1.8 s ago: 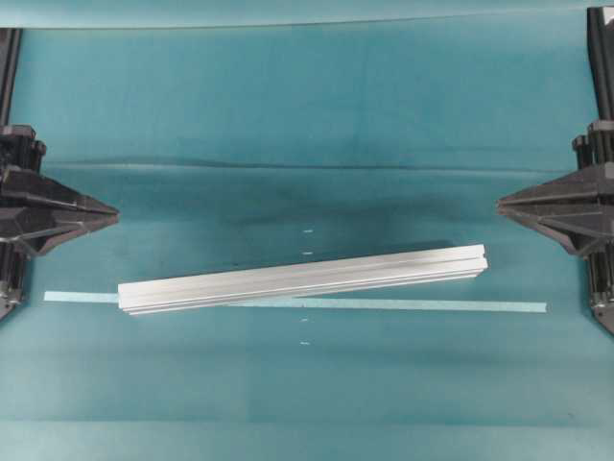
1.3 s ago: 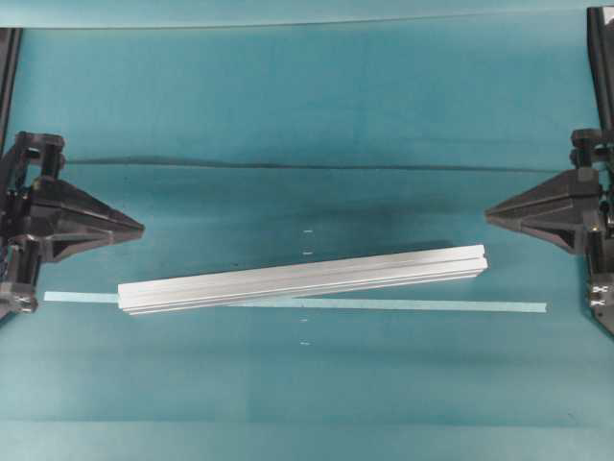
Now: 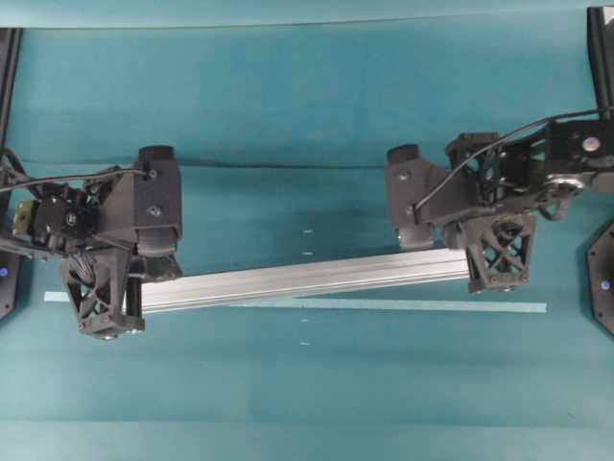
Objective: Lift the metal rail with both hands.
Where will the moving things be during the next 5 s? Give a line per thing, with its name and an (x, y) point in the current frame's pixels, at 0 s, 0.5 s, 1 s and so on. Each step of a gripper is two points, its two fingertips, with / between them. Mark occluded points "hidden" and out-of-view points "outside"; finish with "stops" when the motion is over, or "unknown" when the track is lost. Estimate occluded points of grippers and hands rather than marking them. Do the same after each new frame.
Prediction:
silver metal rail: (303, 279) (303, 279) (303, 279) (303, 279) (303, 279) (303, 279) (303, 276) (302, 265) (301, 240) (306, 221) (310, 205)
robot's left gripper: (184, 273)/(184, 278) (188, 256)/(195, 322) (193, 265)/(201, 329) (196, 260)/(207, 321) (200, 269)/(210, 328) (207, 285)/(210, 308) (207, 285)/(211, 308) (192, 270)/(196, 295) (177, 243)/(182, 271) (162, 209)/(167, 242) (139, 193)/(144, 229)
robot's right gripper: (445, 248)/(442, 234) (436, 282)/(421, 216) (422, 292)/(407, 229) (418, 297)/(404, 236) (420, 300)/(407, 241) (416, 287)/(409, 257) (416, 286)/(411, 262) (429, 271)/(423, 244) (450, 255)/(446, 224) (494, 237)/(492, 201) (506, 240)/(506, 201)

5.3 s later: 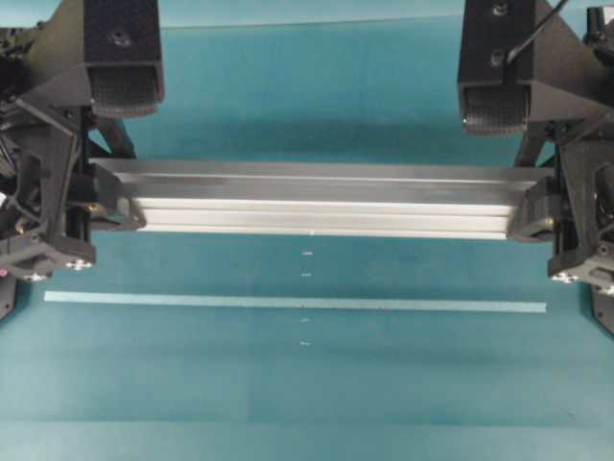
silver metal rail: (313, 199) (314, 203) (313, 228) (312, 244) (311, 259) (309, 268) (308, 276) (306, 278) stops
robot's left gripper: (147, 183)/(151, 219) (149, 183)/(153, 219) (162, 209)/(167, 239) (171, 229)/(175, 256) (183, 243)/(187, 269) (191, 253)/(195, 277) (196, 260)/(200, 283) (197, 262)/(200, 285) (201, 268)/(205, 291) stops
robot's right gripper: (509, 234)/(510, 195) (507, 233)/(509, 193) (471, 259)/(474, 225) (447, 269)/(450, 240) (431, 281)/(434, 254) (420, 292)/(423, 266) (416, 298)/(419, 273) (412, 301)/(415, 276) stops

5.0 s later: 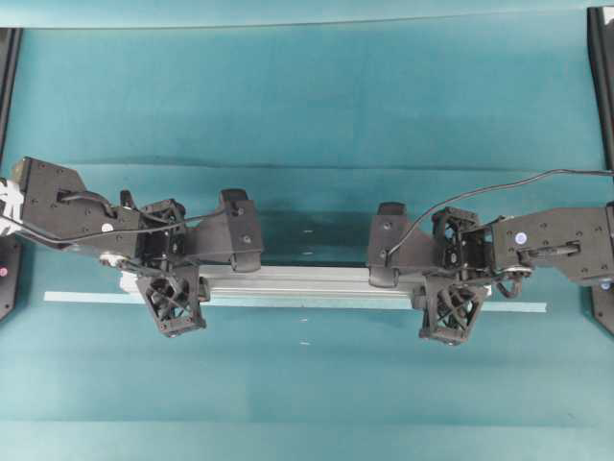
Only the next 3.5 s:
robot's left gripper: (201, 269)/(205, 291) (202, 259)/(213, 309) (203, 257)/(213, 313) (192, 245)/(199, 305) (194, 218)/(193, 287) (189, 194)/(186, 269) (171, 161)/(165, 242) (169, 158)/(163, 240)
robot's right gripper: (411, 302)/(413, 278) (406, 310)/(412, 266) (402, 318)/(410, 259) (403, 302)/(413, 239) (404, 272)/(413, 203) (455, 244)/(457, 168) (507, 236)/(504, 158) (538, 226)/(532, 146)

